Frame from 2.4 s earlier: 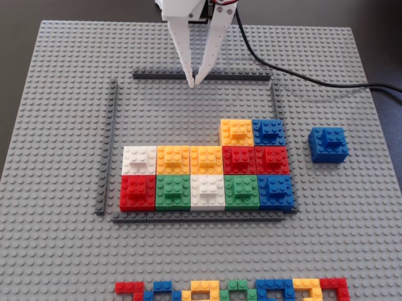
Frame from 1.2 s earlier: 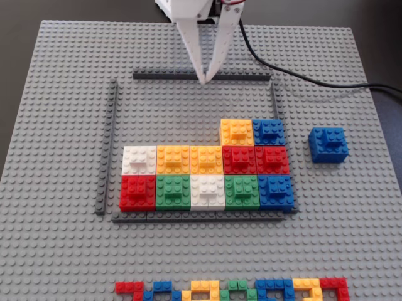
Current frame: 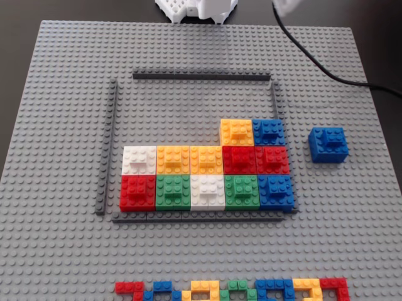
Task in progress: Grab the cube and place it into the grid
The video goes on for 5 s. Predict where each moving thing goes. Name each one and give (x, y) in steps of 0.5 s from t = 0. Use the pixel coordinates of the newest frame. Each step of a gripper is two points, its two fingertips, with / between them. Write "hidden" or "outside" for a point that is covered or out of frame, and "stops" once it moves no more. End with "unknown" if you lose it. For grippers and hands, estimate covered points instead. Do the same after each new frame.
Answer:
blue lego cube: (328, 145) (328, 145) (328, 145) (328, 145) (328, 145) (328, 145) (328, 145) (328, 145) (323, 132) (311, 100) (298, 68)
white robot gripper: (280, 16)/(284, 14) (341, 46)/(348, 44) (346, 101)/(367, 101) (329, 122)/(372, 124) (324, 128)/(367, 130) (320, 133)/(363, 135) (323, 136)/(363, 137) (323, 138)/(352, 138) (318, 126)/(340, 124) (303, 92)/(327, 89) (289, 58)/(314, 54)

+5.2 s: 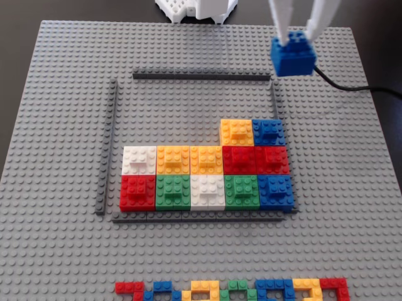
blue lego cube: (293, 55) (226, 65) (202, 98) (198, 119) (205, 128) (206, 133) stops
white robot gripper: (283, 45)/(309, 40) (215, 53)/(240, 51) (191, 89)/(214, 87) (187, 111)/(210, 110) (195, 122)/(217, 121) (196, 129)/(218, 128) (196, 132)/(218, 130) (193, 135)/(219, 132) (191, 135)/(219, 132) (196, 113)/(219, 110) (205, 76)/(218, 73)

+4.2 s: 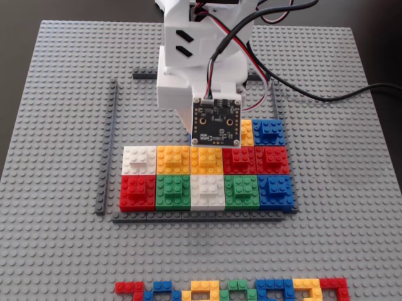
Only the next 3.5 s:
white robot gripper: (191, 135)/(219, 132) (200, 98)/(218, 95) (208, 61)/(217, 58) (202, 40)/(208, 37) (199, 54)/(204, 52) (199, 78)/(205, 75) (200, 88)/(205, 86) (199, 88)/(204, 85)

